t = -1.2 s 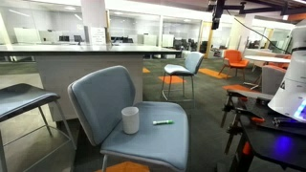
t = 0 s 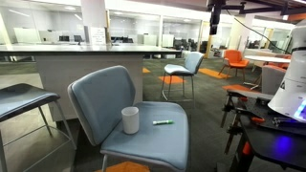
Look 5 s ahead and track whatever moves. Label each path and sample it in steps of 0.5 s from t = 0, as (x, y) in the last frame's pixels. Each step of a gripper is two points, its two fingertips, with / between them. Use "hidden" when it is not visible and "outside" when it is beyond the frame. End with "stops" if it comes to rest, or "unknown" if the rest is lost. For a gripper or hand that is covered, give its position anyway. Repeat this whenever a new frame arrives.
white cup: (131, 120) (131, 120) (131, 120) (131, 120) (131, 120) (131, 120) (131, 120) (130, 121) (129, 120) (133, 115) (141, 108)
gripper: (211, 35)/(213, 34) (189, 54)/(188, 54) (167, 72)/(159, 75) (156, 88)/(141, 91) (151, 100)/(135, 102) (148, 106)/(132, 107) (146, 112)/(131, 113) (141, 116)/(133, 117) (138, 117)/(136, 117) (141, 112)/(139, 112) (149, 105)/(147, 105)

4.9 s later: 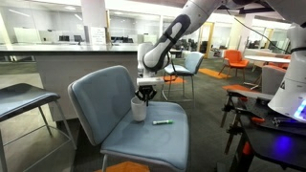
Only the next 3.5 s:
white cup: (139, 109) (148, 106) (150, 106) (151, 107) (151, 109) stops
gripper: (146, 106)/(145, 106) (155, 102)/(154, 103) (158, 102)/(157, 102) (158, 103)/(156, 103) (158, 105)/(156, 105) (157, 105)/(155, 106) (158, 102)/(149, 103) (157, 94)/(145, 96)

